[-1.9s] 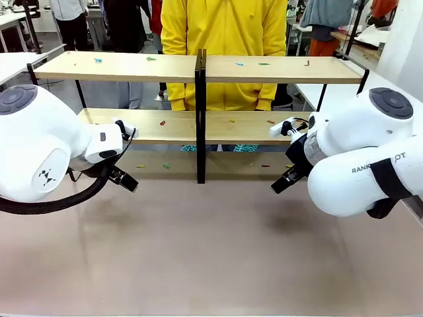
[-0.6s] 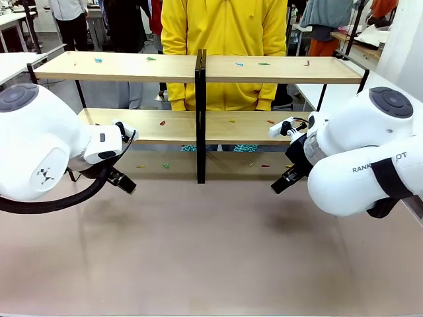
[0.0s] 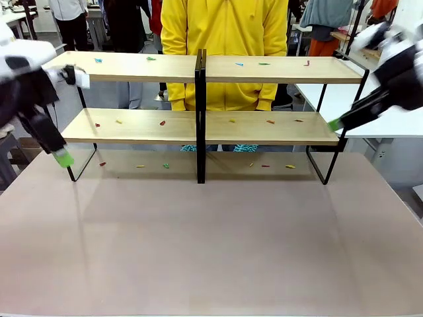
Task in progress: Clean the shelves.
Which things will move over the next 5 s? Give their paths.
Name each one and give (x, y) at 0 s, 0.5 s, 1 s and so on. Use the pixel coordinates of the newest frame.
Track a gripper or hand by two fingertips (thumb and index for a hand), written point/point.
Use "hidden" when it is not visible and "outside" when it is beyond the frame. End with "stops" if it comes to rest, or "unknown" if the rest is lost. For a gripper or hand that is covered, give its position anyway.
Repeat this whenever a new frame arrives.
turquoise microfiber duster: (192, 147) (192, 147) (189, 131) hidden hidden hidden hidden hidden hidden (156, 2) (155, 7)
hand on the left: outside outside (192, 106)/(184, 116) outside outside outside outside outside (169, 0)/(159, 0) (179, 2)/(162, 3) (181, 5)/(165, 8)
robot's left gripper: (68, 166)/(55, 152) (49, 140)/(41, 141) (58, 149)/(48, 146) (58, 146)/(49, 142) (21, 76)/(9, 64) (38, 48)/(15, 46) (59, 58)/(40, 57) (61, 66)/(41, 64) (58, 61)/(36, 63) stops
robot's right gripper: (351, 113)/(328, 129) (365, 105)/(341, 121) (363, 108)/(339, 124) (363, 107)/(339, 124) (363, 106)/(340, 122) (384, 74)/(358, 84) (391, 67)/(363, 78) (389, 71)/(360, 81) (385, 75)/(356, 84) (386, 75)/(357, 84) (396, 58)/(364, 61)

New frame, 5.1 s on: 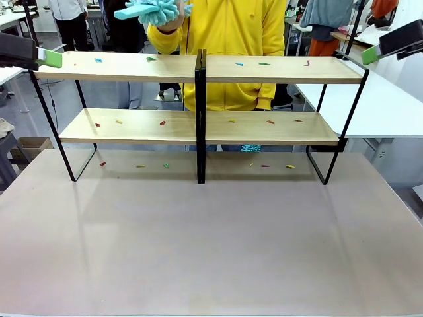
turquoise microfiber duster: (155, 9) (157, 17) (157, 19) (156, 19) (155, 17) (154, 15) (156, 13) (153, 13) (155, 13) (157, 12) (141, 6)
turquoise microfiber duster: (251, 147) (251, 147) (250, 147) (250, 147) (250, 147) (250, 147) (249, 147) (249, 147) (250, 147) (252, 147) (260, 147)
hand on the left: (180, 6)/(165, 9) (182, 10)/(169, 17) (182, 10)/(169, 18) (182, 9)/(169, 18) (181, 8)/(169, 16) (181, 7)/(169, 15) (182, 6)/(169, 13) (180, 6)/(168, 13) (182, 6)/(170, 14) (186, 6)/(174, 13) outside
robot's left gripper: (57, 61)/(36, 63) (57, 61)/(36, 63) (57, 61)/(36, 63) (17, 5)/(28, 39) outside/(36, 29) outside/(99, 15) outside/(128, 28) outside/(131, 38) (149, 23)/(147, 29) (149, 16)/(146, 29) (143, 17)/(142, 23)

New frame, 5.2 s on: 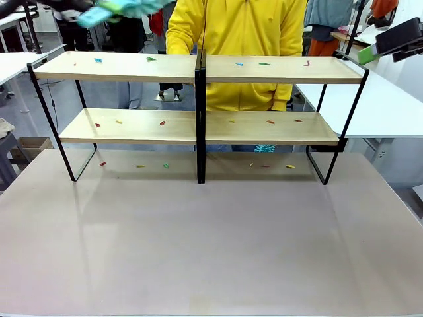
turquoise microfiber duster: (129, 3) hidden hidden hidden hidden (35, 119) (99, 204) (102, 202) (36, 228) (36, 220) (50, 212)
turquoise microfiber duster: (264, 147) (258, 148) (252, 148) (247, 148) (256, 148) (226, 138) (216, 124) (217, 140) (239, 142) (264, 142) (283, 142)
hand on the left: outside outside outside (192, 145)/(189, 151) outside (213, 104)/(208, 111) (218, 97)/(213, 101) (230, 109)/(221, 114) (249, 108)/(240, 115) (266, 108)/(260, 115) (278, 108)/(273, 116)
hand on the right: outside outside outside (262, 146)/(266, 151) outside outside (283, 122)/(287, 131) stops
robot's left gripper: (114, 11)/(114, 17) outside outside outside outside outside (22, 239)/(23, 237) (27, 234)/(28, 232) outside outside outside

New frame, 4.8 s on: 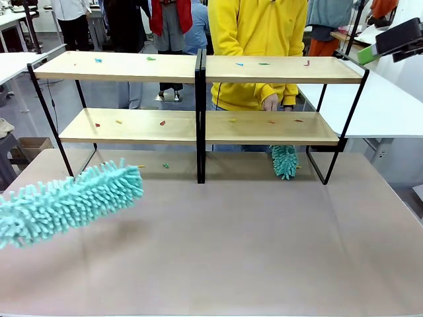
turquoise microfiber duster: (36, 215) (71, 207) (100, 192) (113, 188) (133, 181) (139, 179) (141, 178) (143, 177) (122, 176) (104, 180) (89, 186)
turquoise microfiber duster: (279, 142) (289, 143) (302, 133) (276, 139) (279, 141) (285, 137) (289, 133) (293, 129) (265, 122) (238, 135) (254, 141)
small yellow clip: (297, 167) hidden (311, 164) (311, 164) (311, 164) hidden hidden hidden (311, 164) stops
hand on the left: (276, 108)/(272, 116) (280, 108)/(276, 116) (281, 106)/(277, 113) (267, 107)/(262, 113) (272, 107)/(268, 114) (274, 105)/(270, 113) (273, 104)/(269, 112) (272, 102)/(268, 111) (250, 102)/(246, 111) (241, 104)/(236, 109) (255, 108)/(250, 114)
robot's left gripper: outside outside (59, 215)/(57, 214) (66, 216)/(64, 215) (107, 206)/(103, 206) (129, 200)/(125, 200) (139, 200)/(135, 201) (132, 205)/(127, 206) (110, 206)/(106, 207) (94, 211)/(89, 212) (83, 217)/(78, 219)

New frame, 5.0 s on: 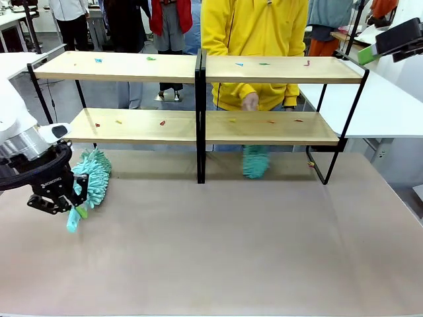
turquoise microfiber duster: (89, 186) (73, 200) (51, 195) (30, 189) (11, 170) (1, 108) (0, 93) (3, 103) (15, 138) (19, 147) (10, 120)
turquoise microfiber duster: (254, 141) (306, 135) hidden hidden hidden hidden hidden (210, 134) (188, 103) (165, 85) (139, 87)
hand on the left: (255, 108)/(250, 114) (286, 103)/(284, 111) outside outside outside (192, 145)/(188, 151) (189, 138)/(184, 143) (189, 102)/(184, 107) (174, 71)/(167, 76) (156, 53)/(148, 57) (134, 52)/(125, 56)
hand on the right: (285, 122)/(288, 130) outside outside outside outside (267, 146)/(270, 151) (265, 146)/(268, 151) (262, 145)/(266, 150) outside outside outside
robot's left gripper: (83, 217)/(78, 219) (58, 232)/(53, 235) outside outside outside outside outside outside outside outside outside

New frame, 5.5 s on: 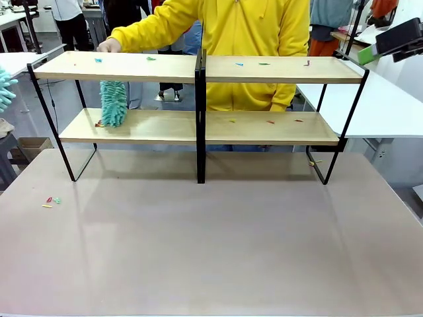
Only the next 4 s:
turquoise microfiber duster: (0, 92) hidden hidden hidden hidden hidden (3, 73) (63, 83) (107, 120)
turquoise microfiber duster: (112, 89) (127, 88) (141, 87) (155, 86) (178, 120) hidden hidden (204, 147) hidden
small red clip: (97, 125) (89, 143) (81, 161) (73, 179) (69, 186) stops
small yellow clip: (102, 125) (94, 147) (85, 169) (77, 191) (73, 200) stops
small red clip: (100, 122) (94, 141) (88, 159) (81, 178) (79, 186) stops
hand on the left: (111, 52)/(102, 55) (119, 53)/(111, 57) (127, 55)/(120, 59) (136, 57)/(128, 61) outside (184, 145)/(180, 151) (188, 145)/(184, 151) outside (176, 54)/(169, 56)
robot's left gripper: outside outside outside outside outside outside outside (13, 158)/(16, 158) (6, 163)/(8, 162)

